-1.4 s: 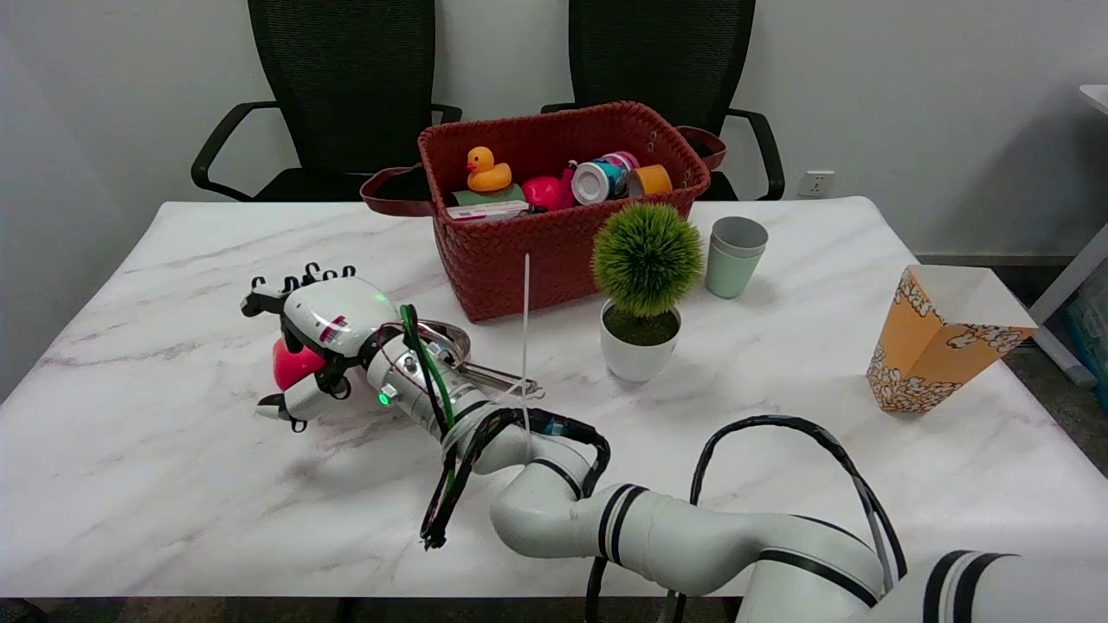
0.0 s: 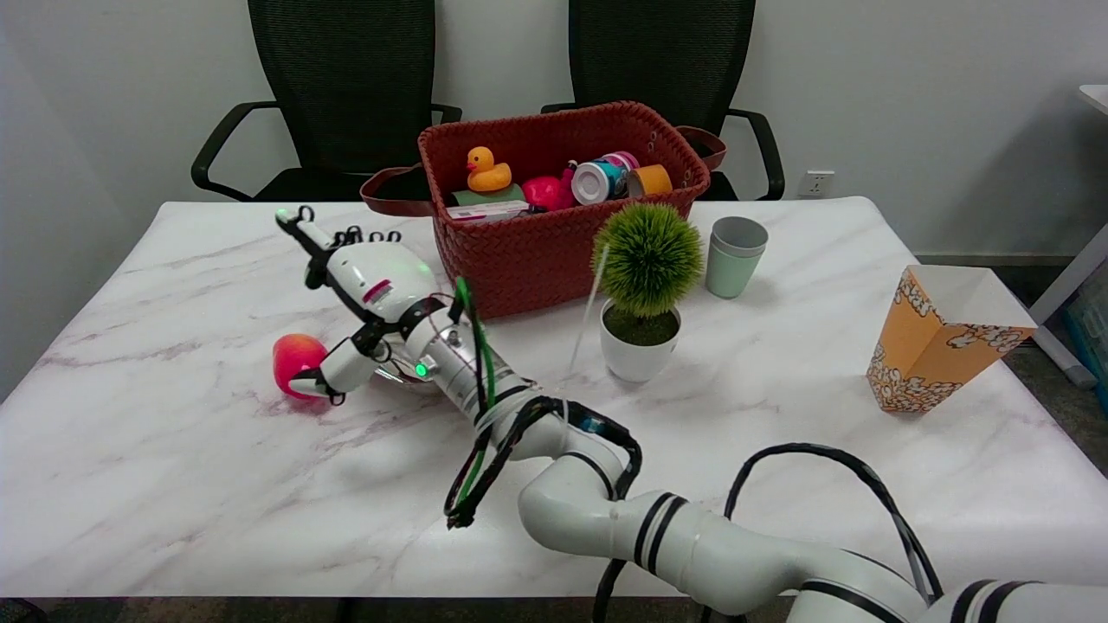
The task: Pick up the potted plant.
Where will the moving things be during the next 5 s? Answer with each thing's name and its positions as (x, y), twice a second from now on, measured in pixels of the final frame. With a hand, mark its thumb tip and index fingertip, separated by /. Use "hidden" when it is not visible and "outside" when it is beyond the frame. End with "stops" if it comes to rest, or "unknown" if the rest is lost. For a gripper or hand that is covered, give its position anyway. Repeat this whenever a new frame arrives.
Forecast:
white five-fingered robot hand: (291, 382)/(310, 282) (344, 338)/(378, 211) (390, 294)/(441, 147) (415, 253)/(492, 99) (480, 236)/(583, 75) (551, 249)/(680, 79) (613, 258)/(744, 128) (649, 278)/(796, 168) (671, 298)/(815, 209) (676, 321)/(805, 244) (663, 345)/(778, 269)

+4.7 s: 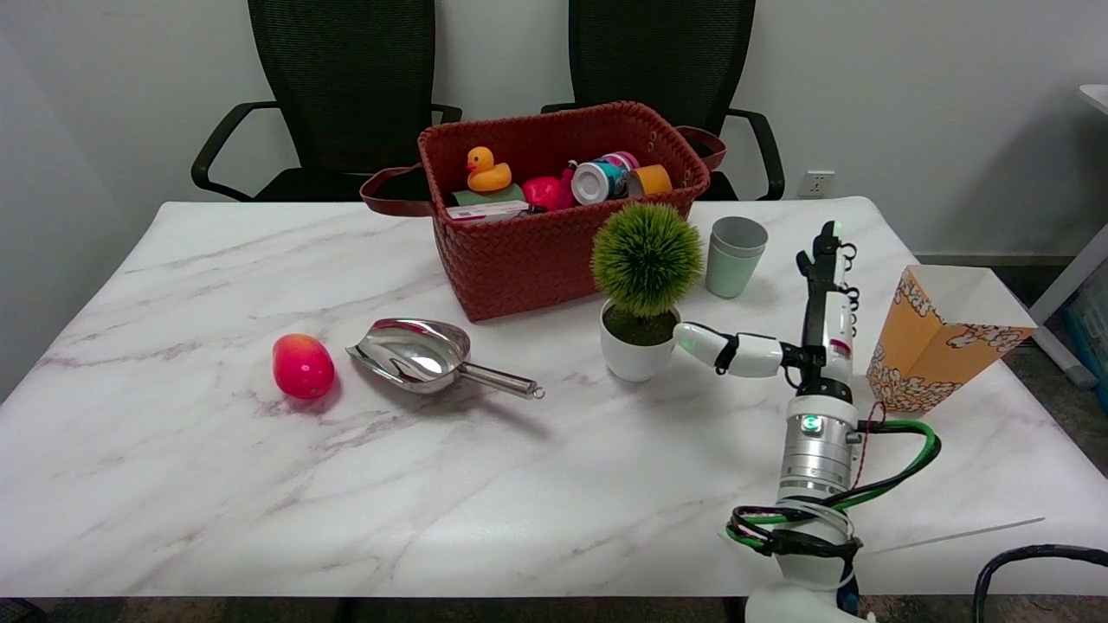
white five-fingered robot hand: (675, 331)/(800, 256) (655, 355)/(764, 278) (640, 363)/(736, 291) (627, 363)/(715, 294) (614, 359)/(696, 294) (605, 359)/(681, 296) (597, 360)/(671, 296) (592, 359)/(661, 298) (592, 354)/(652, 302) (596, 345)/(641, 308) (590, 334)/(632, 300)

